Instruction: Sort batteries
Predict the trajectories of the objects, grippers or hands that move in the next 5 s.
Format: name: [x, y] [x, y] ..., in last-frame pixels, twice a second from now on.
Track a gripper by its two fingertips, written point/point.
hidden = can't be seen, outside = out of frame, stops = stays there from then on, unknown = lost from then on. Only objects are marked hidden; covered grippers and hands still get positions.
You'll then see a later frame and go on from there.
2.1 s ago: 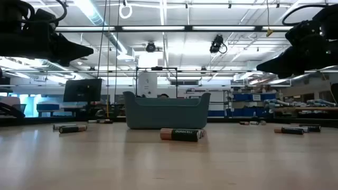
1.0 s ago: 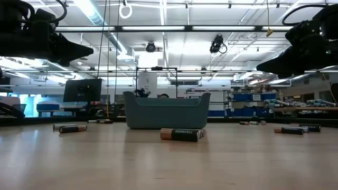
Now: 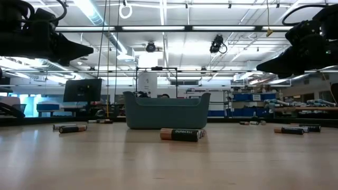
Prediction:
robot's left gripper: [93, 51]/[93, 51] [93, 38]/[92, 37] [92, 28]/[92, 28] [105, 46]/[105, 45] [105, 62]/[105, 61] [69, 87]/[70, 86] [58, 109]/[59, 108] [55, 116]/[58, 117] [55, 128]/[58, 128] stops

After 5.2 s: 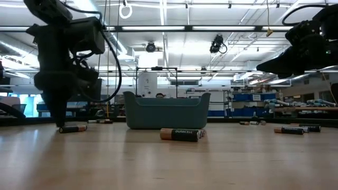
silver battery: [67, 123] [88, 90] [129, 64] [152, 87] hidden hidden hidden hidden hidden hidden hidden
robot's left gripper: [62, 125]/[61, 125] [80, 91]/[80, 91] [124, 63]/[124, 63] [149, 97]/[149, 97] [157, 115]/[157, 115] [168, 113]/[167, 114] [190, 104]/[190, 104] [215, 86]/[215, 86] [191, 64]/[191, 64] [154, 42]/[154, 42] [146, 50]/[146, 49]
robot's right gripper: [257, 69]/[256, 69] [257, 69]/[256, 70] [257, 69]/[256, 70] [257, 69]/[256, 69] [257, 69]/[256, 70] [255, 60]/[254, 60] [255, 38]/[254, 40] [254, 41]/[254, 41] [252, 39]/[252, 39] [239, 50]/[239, 50] [274, 81]/[274, 82]

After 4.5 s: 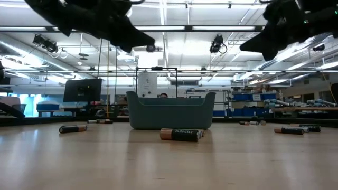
black and copper battery: [306, 128] [306, 128] [306, 128] [306, 128] [306, 128] [307, 119] [311, 96] [314, 79] hidden hidden hidden
robot's left gripper: [154, 42]/[154, 42] [146, 50]/[146, 49] [146, 50]/[146, 50] [146, 51]/[146, 51] [146, 51]/[146, 51] [145, 52]/[145, 52] stops
robot's right gripper: [239, 50]/[239, 50] [274, 81]/[274, 82] [301, 108]/[302, 108] [299, 126]/[299, 124] [301, 128]/[301, 125] [306, 135]/[304, 132] [309, 123]/[308, 123] outside/[337, 59] outside outside outside

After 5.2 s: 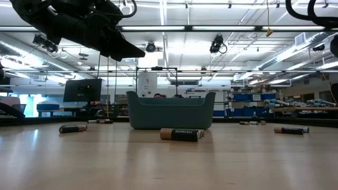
robot's left gripper: [144, 55]/[144, 54] [144, 55]/[144, 54] [144, 56]/[144, 55] [144, 56]/[144, 56] [144, 56]/[144, 56] [143, 55]/[143, 55] [136, 61]/[136, 60] [110, 69]/[110, 68] [104, 76]/[104, 75] [107, 77]/[107, 77] [126, 73]/[126, 73]
robot's right gripper: outside outside outside outside outside [272, 36]/[271, 37] [241, 58]/[241, 58] [238, 59]/[238, 59] [232, 68]/[232, 68] [236, 75]/[236, 75] [234, 79]/[234, 79]

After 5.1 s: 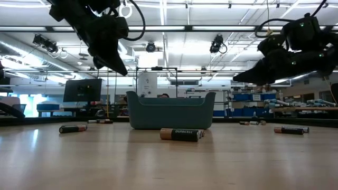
robot's left gripper: [126, 74]/[126, 73] [117, 77]/[117, 76] [106, 77]/[106, 76] [102, 78]/[102, 78] [101, 78]/[101, 78] [98, 73]/[97, 72] [96, 60]/[96, 60] [78, 66]/[78, 66] [75, 82]/[75, 82] [77, 95]/[77, 95] [69, 105]/[69, 105]
robot's right gripper: [233, 79]/[233, 79] [225, 89]/[225, 89] [223, 86]/[223, 87] [221, 90]/[221, 90] [234, 94]/[234, 94] [237, 96]/[238, 96] [234, 97]/[234, 97] [232, 94]/[233, 94] stops

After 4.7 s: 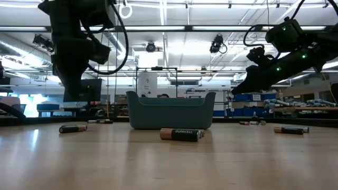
black and copper battery: [74, 128] [74, 128] [74, 128] [74, 128] [74, 128] [74, 128] [74, 128] [74, 128] [72, 128] [71, 125] [72, 100]
robot's left gripper: [74, 100]/[75, 100] [76, 105]/[76, 105] [80, 99]/[80, 99] [75, 98]/[75, 97] [81, 98]/[83, 94] [81, 99]/[86, 92] [72, 115]/[77, 112] [68, 127]/[74, 125] [64, 132]/[66, 133] [64, 128]/[64, 128] [69, 106]/[69, 106]

